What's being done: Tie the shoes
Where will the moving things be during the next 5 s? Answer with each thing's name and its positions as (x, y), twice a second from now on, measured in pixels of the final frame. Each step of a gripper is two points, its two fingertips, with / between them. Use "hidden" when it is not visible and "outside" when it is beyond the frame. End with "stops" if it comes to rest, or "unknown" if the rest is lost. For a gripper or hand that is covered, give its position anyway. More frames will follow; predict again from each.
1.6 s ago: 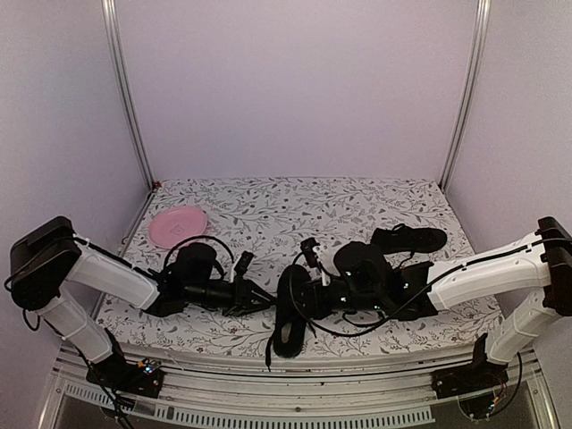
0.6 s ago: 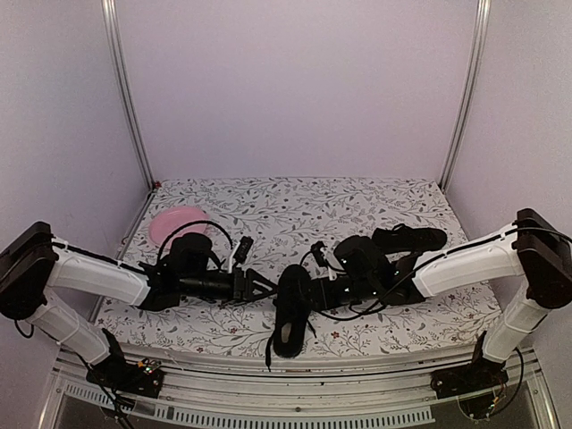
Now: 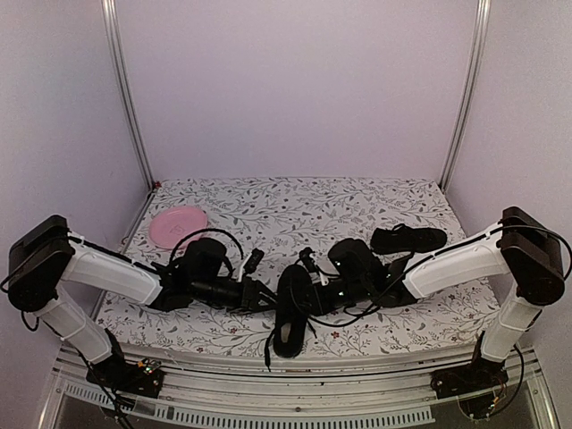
robot's left gripper: (276, 306)/(282, 305) (278, 310)/(282, 309) (285, 306)/(285, 306) (291, 306)/(291, 306) (281, 304)/(287, 304) (268, 292)/(276, 291) (272, 300)/(279, 298) (274, 302)/(280, 300) (274, 300)/(280, 298) (277, 303)/(283, 301) (280, 304)/(286, 302)
robot's right gripper: (294, 305)/(298, 303) (293, 309)/(294, 308) (291, 310)/(293, 310) (286, 309)/(288, 308) stops

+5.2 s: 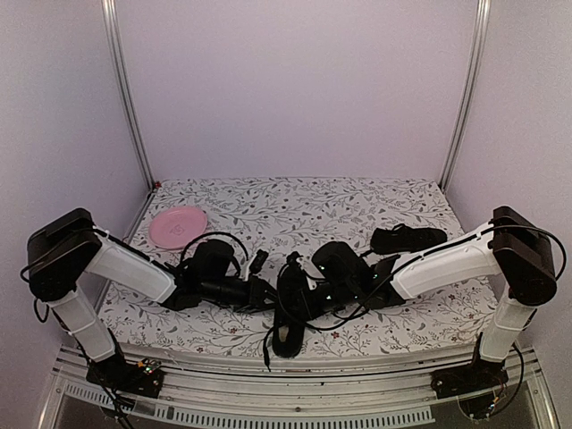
robot's left gripper: (282, 304)/(286, 302) (285, 303)/(285, 303) (283, 304)/(283, 304) (282, 305)/(282, 305) (282, 305)/(282, 305) (279, 306)/(279, 306) (276, 308)/(276, 308) (271, 309)/(271, 309) stops
robot's right gripper: (286, 310)/(288, 309) (286, 309)/(290, 308) (291, 304)/(304, 298) (266, 307)/(280, 298) (273, 306)/(275, 305) (285, 306)/(285, 305) (295, 302)/(296, 301) (295, 298)/(299, 298) (286, 298)/(300, 297) (279, 291)/(288, 290) (293, 275)/(293, 275)

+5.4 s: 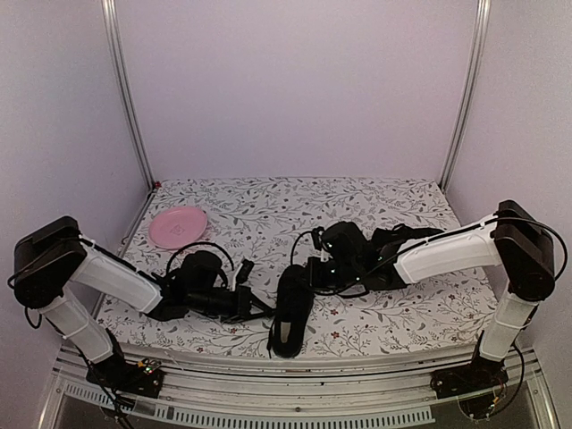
robot's left gripper: (270, 312)/(270, 312) (265, 317)/(265, 317) (246, 287)/(259, 285) (270, 276)/(281, 279) (262, 288)/(274, 289) (252, 297)/(264, 297) (253, 296)/(264, 295) (254, 296)/(265, 295) (252, 298)/(264, 297) (262, 315)/(270, 315) (270, 330)/(276, 330)
robot's right gripper: (299, 277)/(299, 277) (303, 279)/(304, 279) (308, 272)/(328, 275) (305, 296)/(315, 296) (298, 300)/(304, 299) (301, 301)/(301, 301) (313, 308)/(314, 308) (297, 300)/(304, 295) (296, 307)/(302, 300) (297, 311)/(301, 307) (299, 310)/(300, 309)

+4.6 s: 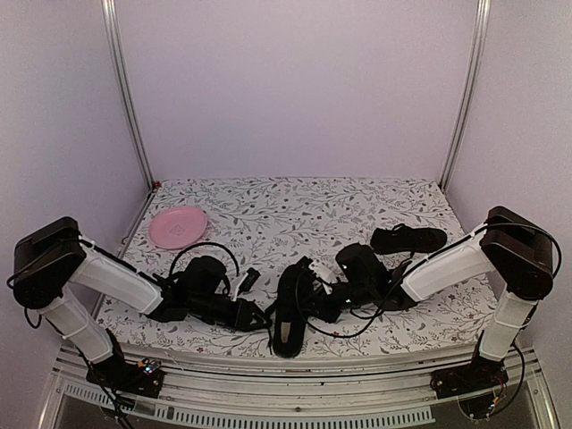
black shoelace: (288, 312) (288, 313) (288, 304) stops
robot's left gripper: (264, 324)/(272, 324) (275, 329)/(276, 329) (268, 299)/(268, 299) (269, 282)/(269, 282) (265, 281)/(277, 287) (248, 290)/(263, 294) (268, 297)/(277, 300) (275, 299)/(281, 300) (279, 299)/(281, 300) (282, 299)/(282, 299) (276, 301)/(276, 301)
robot's right gripper: (298, 311)/(300, 308) (299, 310)/(300, 309) (305, 313)/(305, 313) (314, 323)/(315, 323) (321, 329)/(321, 329) (321, 333)/(332, 326) (312, 307)/(321, 303) (308, 301)/(314, 299) (304, 301)/(308, 299) (305, 299)/(305, 299) (321, 308)/(322, 308)

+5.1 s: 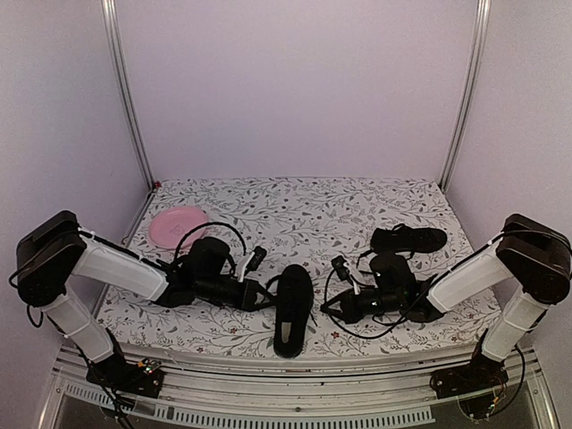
robot's left gripper: (276, 301)/(276, 301) (264, 291)/(273, 293) (282, 270)/(298, 275) (289, 283)/(304, 289) (291, 291)/(295, 292) (287, 293)/(287, 293) (287, 294)/(287, 294) (288, 295)/(288, 295) (286, 297)/(286, 297) (285, 296)/(285, 296) (264, 295)/(273, 296)
robot's right gripper: (321, 308)/(322, 308) (315, 291)/(326, 289) (318, 288)/(334, 286) (324, 294)/(342, 293) (313, 295)/(328, 293) (299, 292)/(307, 291) (293, 291)/(295, 291) (290, 292)/(292, 292) (285, 294)/(290, 294) (290, 294)/(290, 294) (302, 294)/(302, 294)

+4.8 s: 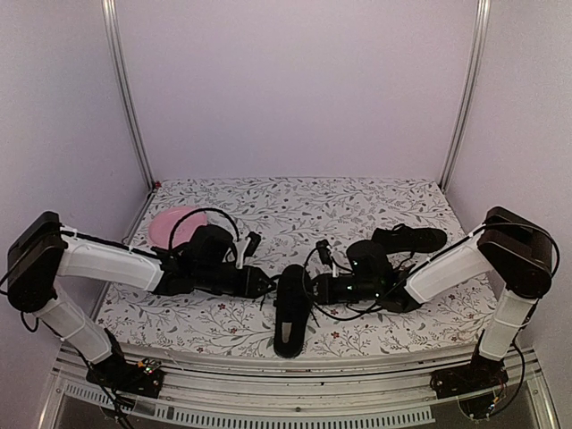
robot's left gripper: (266, 287)/(275, 287) (270, 297)/(279, 298) (278, 299)/(283, 300) (278, 301)/(278, 301) (275, 301)/(275, 301) (263, 281)/(277, 282) (288, 280)/(304, 286) (288, 287)/(300, 293) (294, 293)/(294, 293) (292, 298)/(292, 298) (294, 299)/(294, 299)
robot's right gripper: (299, 292)/(299, 292) (304, 295)/(305, 295) (305, 295)/(305, 295) (311, 296)/(312, 296) (319, 303)/(320, 303) (314, 289)/(325, 289) (329, 286)/(343, 287) (331, 287)/(345, 288) (331, 287)/(344, 289) (312, 297)/(318, 299) (299, 294)/(301, 295)

